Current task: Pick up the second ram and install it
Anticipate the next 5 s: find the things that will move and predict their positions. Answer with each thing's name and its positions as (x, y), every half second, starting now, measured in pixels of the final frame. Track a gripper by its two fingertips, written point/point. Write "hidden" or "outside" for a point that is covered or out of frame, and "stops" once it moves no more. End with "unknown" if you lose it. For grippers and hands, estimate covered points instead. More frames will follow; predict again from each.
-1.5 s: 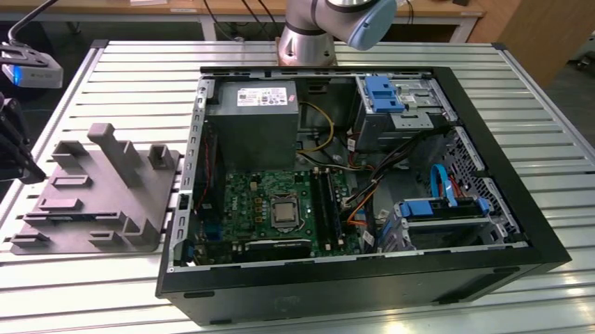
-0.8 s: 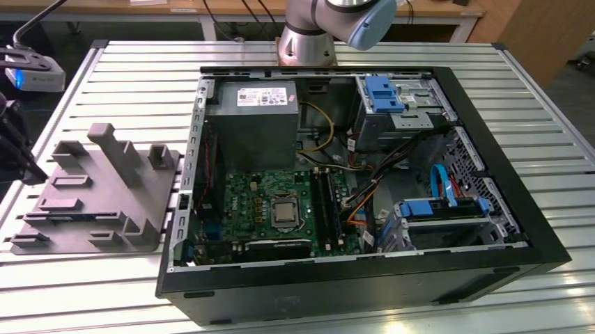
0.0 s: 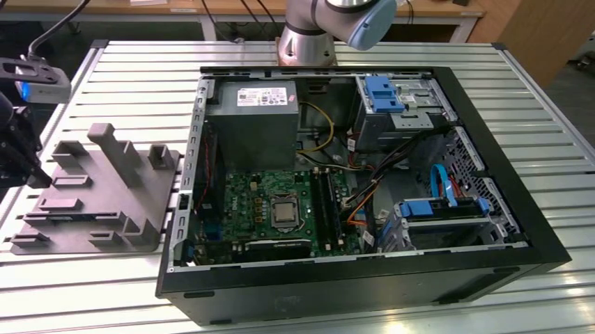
gripper: (51, 194)/(50, 194) (54, 197)/(54, 197) (57, 200)/(57, 201) (58, 204)/(58, 204) (60, 208)/(60, 208) (62, 211)/(62, 211) (63, 213)/(63, 213) (64, 215)/(63, 215) stops

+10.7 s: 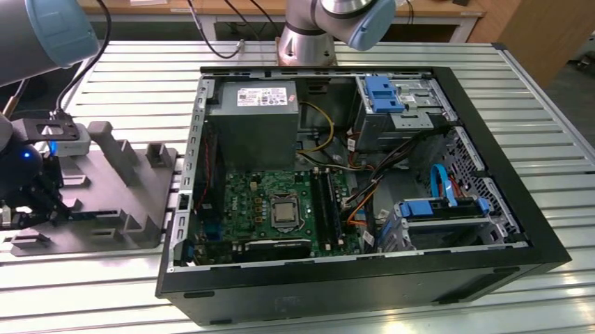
RAM stick: (73, 217) (73, 216) (73, 216) (73, 216) (69, 214) (65, 211) (60, 206) (56, 201) (52, 197) (46, 192) (41, 186)
gripper: (70, 221)/(70, 223) (70, 221)/(69, 223) (70, 221)/(69, 223) (69, 221)/(69, 223) (67, 219)/(66, 221) (62, 215)/(61, 217) (57, 211)/(56, 213) (52, 207)/(51, 209) (46, 203)/(45, 205) (41, 198)/(40, 200) (32, 191)/(31, 194)

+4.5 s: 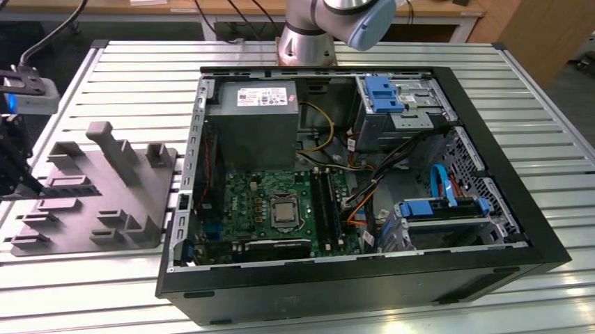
RAM stick: (46, 192) (41, 186) (34, 180) (26, 173) (19, 164) (11, 155) (4, 146) (1, 140) (0, 135) (1, 135) (7, 135)
gripper: (41, 198)/(40, 200) (32, 191)/(31, 194) (25, 186)/(24, 188) (17, 179)/(16, 181) (8, 171)/(7, 173) outside outside outside outside outside outside

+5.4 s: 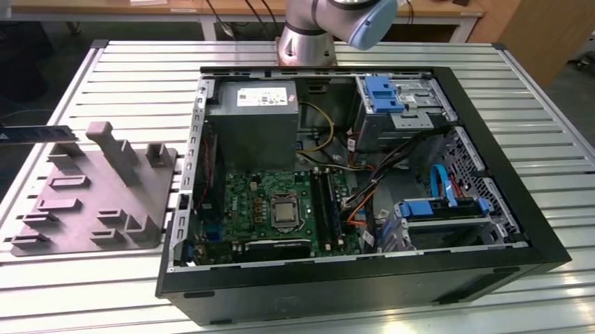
RAM stick: (15, 135) (25, 135) (37, 135) (49, 134) (60, 134) (71, 134) (82, 134) (93, 133) (105, 133) (117, 132) (129, 132)
gripper: (3, 144)/(2, 146) (15, 143)/(14, 146) (27, 143)/(26, 145) (40, 142)/(39, 145) (51, 142)/(50, 144) (62, 142)/(62, 144) (73, 141)/(72, 143) (85, 141)/(84, 143) (96, 140)/(95, 142) (109, 140)/(108, 142) (122, 139)/(122, 141)

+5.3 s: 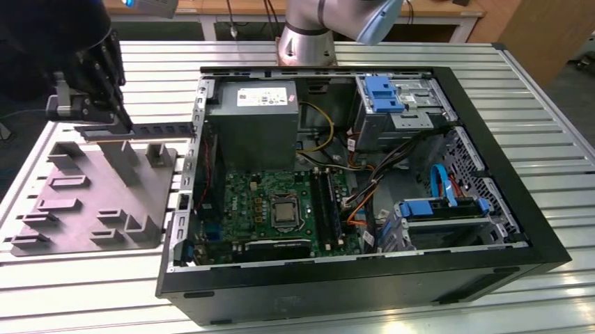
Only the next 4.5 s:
RAM stick: (136, 132) (148, 131) (161, 131) (173, 131) (186, 130) (201, 130) (219, 129) (233, 128) (247, 128) (259, 128)
gripper: (130, 139)/(129, 141) (142, 138)/(141, 141) (154, 138)/(153, 140) (166, 137)/(166, 140) (180, 137)/(179, 139) (194, 136)/(194, 139) (210, 136)/(210, 138) (225, 135)/(225, 137) (241, 135)/(241, 137) (256, 134)/(256, 136)

